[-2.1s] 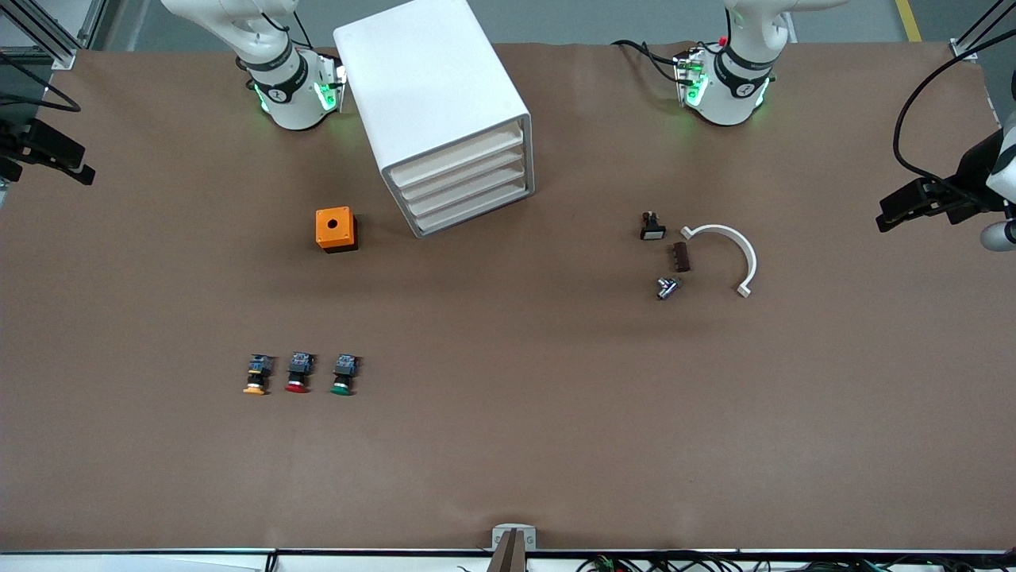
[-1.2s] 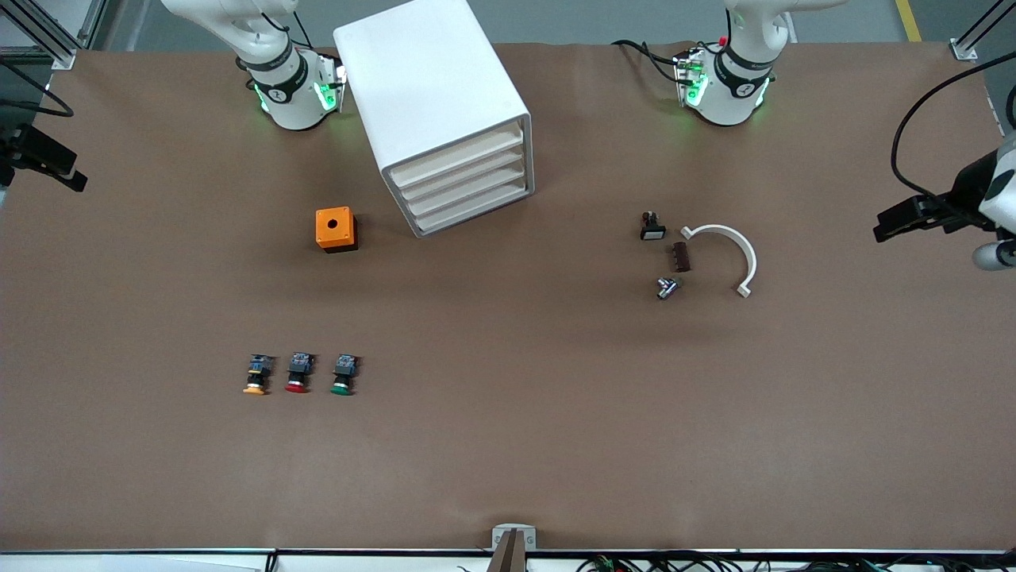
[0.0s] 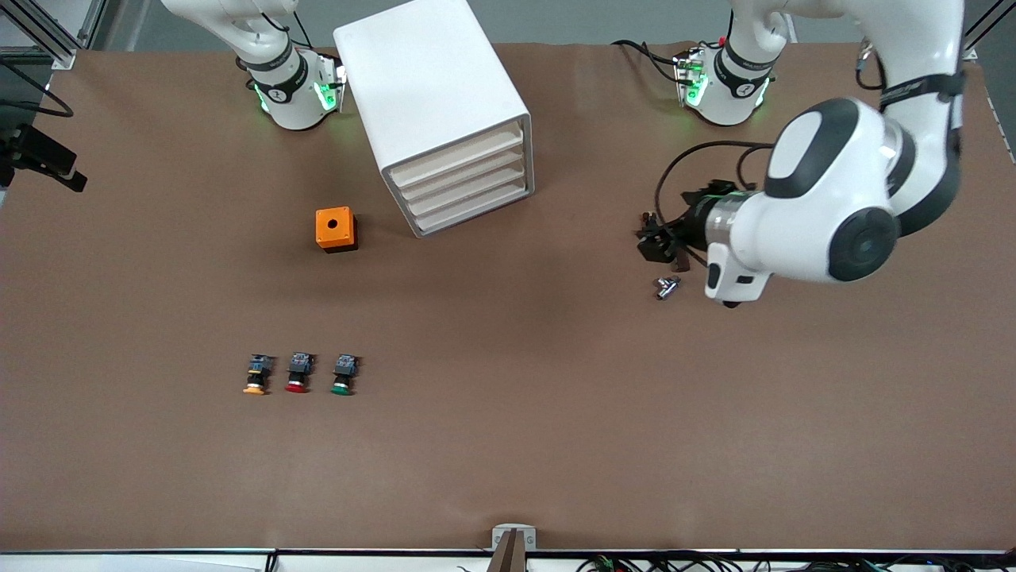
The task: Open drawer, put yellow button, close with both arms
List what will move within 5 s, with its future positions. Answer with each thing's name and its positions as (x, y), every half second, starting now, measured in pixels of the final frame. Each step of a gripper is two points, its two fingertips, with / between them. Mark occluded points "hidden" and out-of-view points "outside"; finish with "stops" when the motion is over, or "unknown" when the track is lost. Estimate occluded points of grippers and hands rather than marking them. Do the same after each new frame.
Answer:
white drawer: (438, 105) (438, 105) (438, 105) (438, 105) (438, 105) (438, 105) (438, 105) (442, 113) (447, 125) (465, 166) (472, 181)
robot's left gripper: (644, 236)/(685, 201) (573, 233)/(592, 186) (547, 233)/(549, 194) (524, 204)/(524, 179) (502, 185)/(502, 162) (489, 172)/(489, 150) (478, 156)/(477, 143) (475, 150)/(475, 144) (478, 160)/(478, 155) (506, 208)/(506, 203) (515, 230)/(516, 215)
robot's right gripper: (13, 180)/(81, 185) (13, 180)/(81, 185) (13, 180)/(81, 185) (13, 180)/(81, 185) (13, 180)/(81, 185) (13, 180)/(81, 185) (11, 181)/(80, 184) (9, 181)/(78, 184) (34, 204)/(99, 208) (81, 275)/(141, 278) (168, 334)/(217, 339)

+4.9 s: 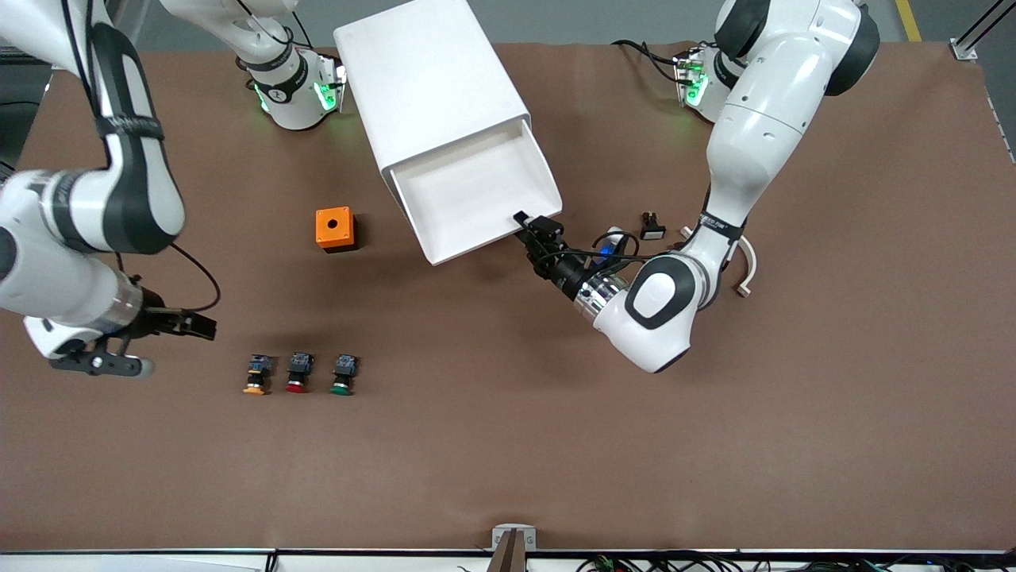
yellow push button: (257, 375) (257, 375) (257, 375) (257, 375) (257, 375) (255, 364) (319, 291) (416, 227) (474, 189) (492, 191) (494, 190)
robot's left gripper: (515, 227)/(516, 215) (513, 252)/(529, 213) (532, 287)/(560, 246) (549, 310)/(582, 276) (557, 319)/(598, 291) (555, 317)/(596, 291) (553, 318)/(594, 291) (551, 319)/(593, 293) (547, 315)/(588, 290) (536, 310)/(578, 286) (528, 299)/(570, 277)
robot's right gripper: (158, 328)/(208, 333) (209, 362)/(251, 368) (232, 367)/(272, 374) (238, 365)/(274, 371) (254, 366)/(267, 368) (252, 352)/(267, 356) (325, 273)/(339, 284) (425, 208)/(438, 220) (484, 177)/(495, 189) (495, 174)/(508, 194) (433, 185)/(472, 216)

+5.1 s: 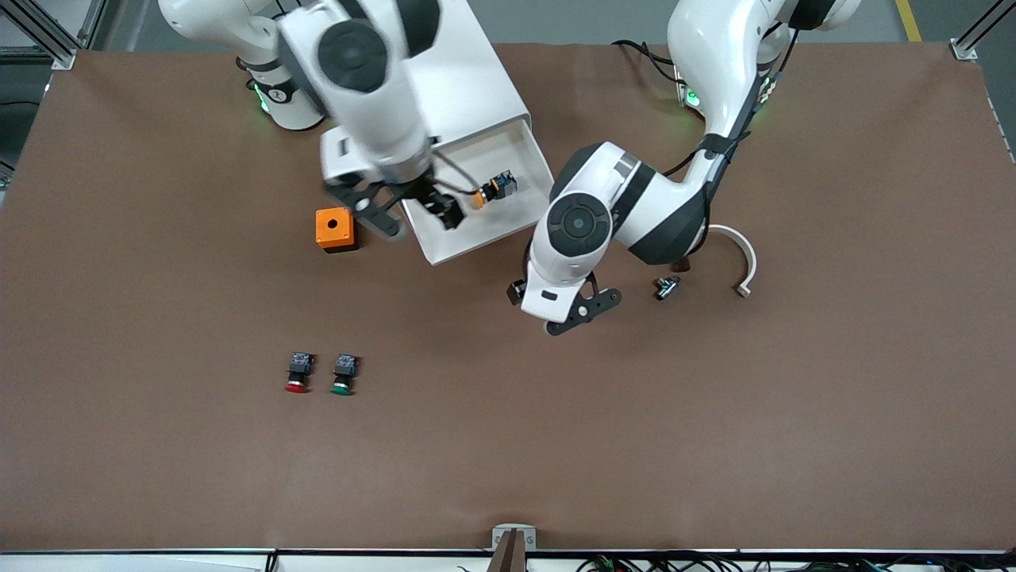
white drawer: (472, 181) (471, 181) (464, 168) (451, 137) (441, 112) stops
robot's left gripper: (525, 295)/(567, 274) (499, 271)/(542, 253) (474, 245)/(516, 226) (456, 219)/(497, 199) (445, 192)/(484, 170) (440, 182)/(478, 159) (446, 198)/(484, 173) (535, 273)/(577, 244) (685, 238)/(739, 219) (800, 209)/(859, 203) (878, 198)/(935, 199)
robot's right gripper: (406, 194)/(448, 223) (198, 245)/(253, 255) (77, 245)/(136, 250) (65, 242)/(125, 248) (41, 236)/(104, 243) (25, 194)/(91, 201) (31, 183)/(95, 188) (37, 175)/(100, 179) stops

